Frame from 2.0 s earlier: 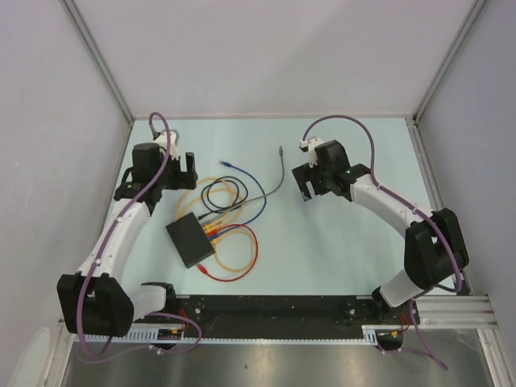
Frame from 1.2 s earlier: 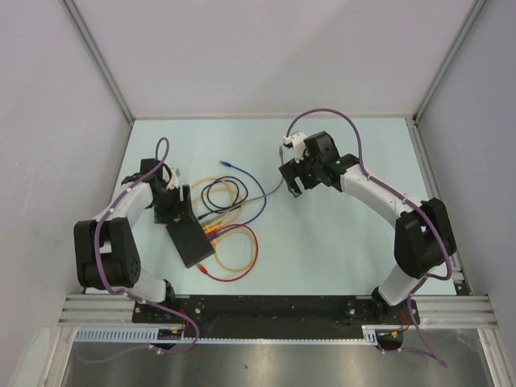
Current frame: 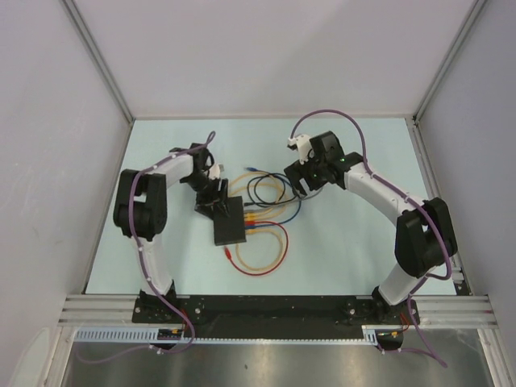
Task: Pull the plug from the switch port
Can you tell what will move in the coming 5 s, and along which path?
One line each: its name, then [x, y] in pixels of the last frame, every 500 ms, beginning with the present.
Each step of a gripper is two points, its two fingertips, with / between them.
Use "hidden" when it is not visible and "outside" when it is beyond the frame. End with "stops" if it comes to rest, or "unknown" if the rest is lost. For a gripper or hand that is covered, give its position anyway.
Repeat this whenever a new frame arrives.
black network switch: [229, 220] [238, 218] [238, 218] [238, 218] [238, 218] [238, 218] [238, 218] [238, 218] [238, 218] [241, 220] [242, 221]
black cable: [268, 189] [281, 191] [283, 191] [284, 191] [285, 191] [285, 191] [285, 191] [285, 191] [286, 192] [290, 199] [294, 201]
grey cable: [299, 193] [312, 193] [312, 193] [312, 193] [312, 193] [312, 193] [312, 193] [312, 193] [313, 194] [317, 202] [320, 206]
yellow cable: [261, 190] [272, 190] [272, 190] [272, 190] [272, 190] [272, 190] [272, 190] [273, 190] [274, 191] [278, 197] [281, 200]
yellow cable: [261, 199] [272, 199] [272, 199] [272, 199] [272, 199] [272, 199] [272, 199] [273, 199] [273, 199] [277, 205] [280, 208]
blue cable: [277, 202] [288, 201] [288, 201] [288, 201] [288, 201] [288, 201] [288, 201] [288, 201] [288, 201] [292, 207] [295, 209]
robot's left gripper: [215, 218]/[229, 216] [216, 196]/[234, 195] [234, 196]/[234, 196] [233, 212]/[233, 212] stops
robot's right gripper: [295, 192]/[314, 178] [289, 189]/[305, 177] [263, 177]/[271, 173] [256, 193]/[260, 193] [256, 201]/[260, 201] [256, 203]/[259, 203] [255, 204]/[257, 204] [256, 204]/[256, 204] [257, 204]/[257, 204] [262, 209]/[262, 209] [266, 210]/[266, 210]

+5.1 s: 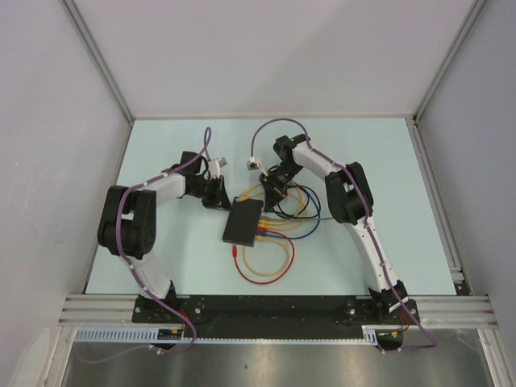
black cable: [294, 202] [300, 200] [313, 171] [319, 136] [332, 124] [347, 123] [327, 156] [312, 159] stops
yellow cable: [281, 200] [282, 200] [282, 198] [286, 191] [295, 191] [306, 196] [299, 198] [299, 198] [299, 198] [299, 197] [296, 190]
robot's left gripper: [232, 209]/[232, 209] [231, 208]/[231, 208] [229, 201]/[229, 201] [230, 198]/[230, 198] [230, 198]/[230, 198] [229, 199]/[231, 199] [226, 204]/[230, 204] [224, 205]/[229, 205] [219, 204]/[230, 205] [219, 215]/[229, 214] [224, 215]/[231, 213]
robot's right gripper: [267, 210]/[267, 210] [275, 206]/[275, 206] [311, 111]/[311, 111] [348, 4]/[348, 4] outside outside [370, 114]/[372, 114] [313, 147]/[330, 135] [276, 199]/[287, 184] [267, 208]/[272, 202] [250, 199]/[255, 197]

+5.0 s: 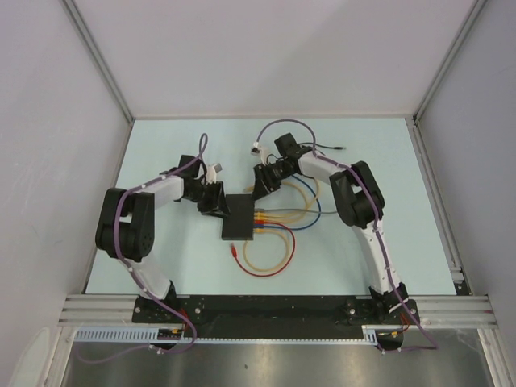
robot's left gripper: [225, 216]/[231, 215] [227, 204]/[227, 204] [230, 214]/[230, 214] [232, 212]/[232, 212] [233, 212]/[233, 212] [233, 212]/[233, 212] [233, 211]/[233, 211] stops
robot's right gripper: [251, 200]/[255, 198] [261, 190]/[266, 186] [257, 200]/[261, 198] [257, 207]/[260, 205] [256, 208]/[259, 206] [255, 210]/[256, 208] [255, 210]/[255, 210] [256, 209]/[256, 209] [257, 209]/[257, 209] [259, 209]/[259, 209] [262, 207]/[262, 207]

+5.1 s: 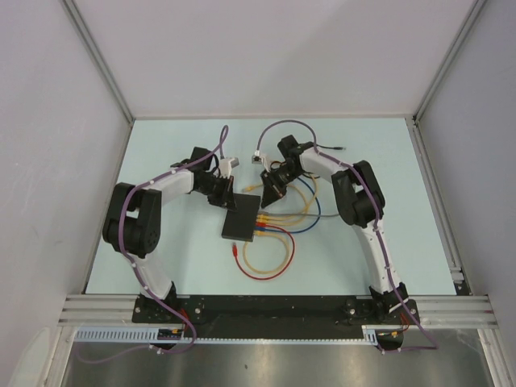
black network switch: [241, 217] [241, 217] [241, 217] [241, 217] [241, 217] [241, 217] [241, 217] [241, 217] [241, 217] [245, 207] [246, 204]
grey cable: [320, 206] [320, 206] [321, 206] [329, 201] [347, 182] [360, 164] [350, 170] stops
yellow cable: [296, 193] [296, 193] [296, 193] [296, 193] [296, 193] [296, 193] [296, 193] [296, 193] [296, 193] [292, 181] [290, 177]
yellow cable: [283, 202] [283, 202] [283, 202] [283, 202] [283, 202] [283, 202] [283, 202] [283, 202] [283, 202] [283, 191] [283, 186]
yellow cable: [266, 252] [266, 252] [266, 252] [266, 252] [266, 252] [266, 252] [266, 252] [266, 252] [266, 252] [274, 239] [277, 235]
red cable: [266, 252] [266, 252] [266, 252] [266, 252] [266, 252] [266, 252] [266, 252] [266, 252] [266, 252] [275, 239] [278, 234]
blue cable: [296, 205] [296, 205] [296, 205] [296, 205] [296, 205] [296, 205] [296, 205] [296, 205] [296, 205] [299, 195] [300, 191]
robot's left gripper: [237, 210]/[237, 210] [237, 210]/[237, 210] [237, 209]/[237, 209] [238, 209]/[238, 209] [239, 207]/[239, 207] [241, 205]/[241, 205] [236, 202]/[241, 203] [222, 205]/[235, 210] [223, 227]/[232, 229] [232, 218]/[238, 218] [233, 205]/[234, 205]
robot's right gripper: [262, 206]/[262, 206] [266, 213]/[267, 210] [274, 218]/[274, 217] [282, 214]/[282, 214] [313, 155]/[313, 155] [328, 127]/[328, 127] [312, 142]/[323, 140] [265, 182]/[273, 177] [263, 203]/[267, 202] [255, 192]/[258, 191] [266, 183]/[273, 183]

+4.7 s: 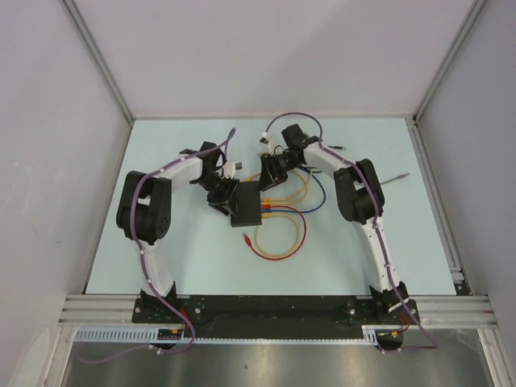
yellow cable: [290, 177] [290, 177] [290, 177] [290, 177] [290, 177] [290, 177] [290, 177] [291, 177] [292, 176] [293, 168] [303, 156]
robot's left gripper: [229, 214]/[236, 214] [239, 207]/[239, 207] [241, 210]/[241, 210] [243, 211]/[243, 211] [244, 211]/[244, 211] stops
robot's right gripper: [258, 190]/[262, 189] [264, 188]/[270, 186] [262, 196]/[266, 194] [262, 199]/[266, 198] [262, 200]/[265, 199] [262, 200]/[264, 199] [263, 200]/[264, 199] [264, 200]/[265, 199] [266, 200]/[267, 199] [268, 190]/[269, 190] [280, 164]/[280, 163]

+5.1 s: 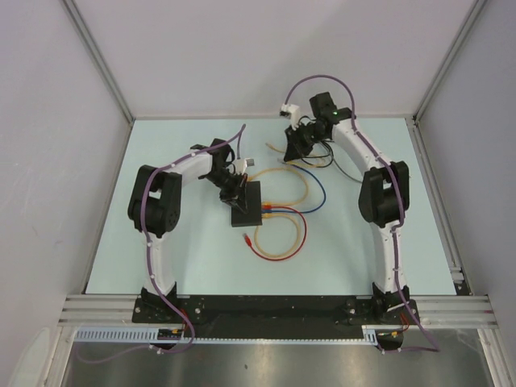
black cable: [317, 149] [324, 142] [327, 139] stops
grey cable: [354, 167] [360, 163] stops
yellow cable: [305, 155] [328, 154] [340, 159] [343, 163] stops
robot's left gripper: [247, 212]/[247, 212] [248, 213]/[248, 213] [249, 214]/[249, 214] [249, 214]/[249, 214] [235, 209]/[241, 210] stops
robot's right gripper: [286, 160]/[286, 159] [319, 157]/[320, 157] [328, 162]/[329, 161] [293, 172]/[307, 163] [272, 184]/[282, 178] [263, 196]/[272, 190] [262, 206]/[268, 203] stops

